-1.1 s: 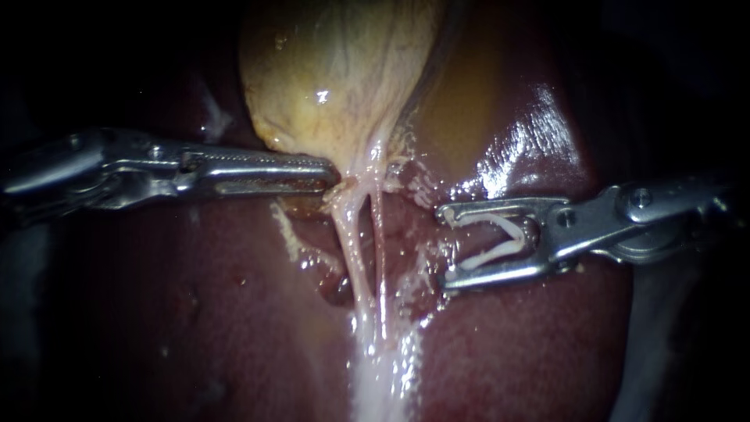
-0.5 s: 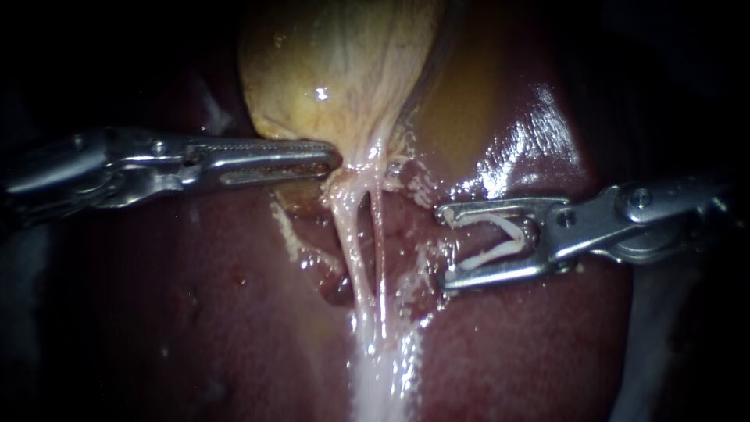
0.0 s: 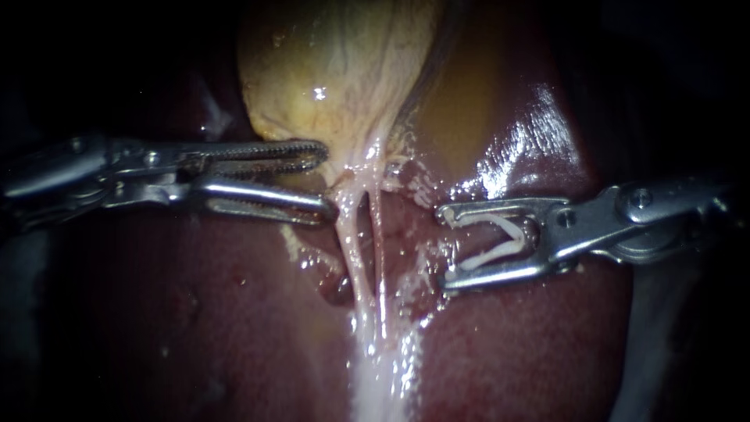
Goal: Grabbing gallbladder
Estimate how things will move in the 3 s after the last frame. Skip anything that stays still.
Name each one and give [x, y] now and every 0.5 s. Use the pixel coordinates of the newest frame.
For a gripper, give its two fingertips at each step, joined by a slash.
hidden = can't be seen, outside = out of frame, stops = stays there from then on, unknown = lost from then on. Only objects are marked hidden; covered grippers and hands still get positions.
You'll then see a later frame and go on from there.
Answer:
left gripper: [326, 152]/[335, 213] [333, 151]/[342, 223] [355, 170]/[361, 223] [360, 183]/[362, 205] [344, 175]/[347, 184] [324, 156]/[327, 165] [308, 141]/[311, 149]

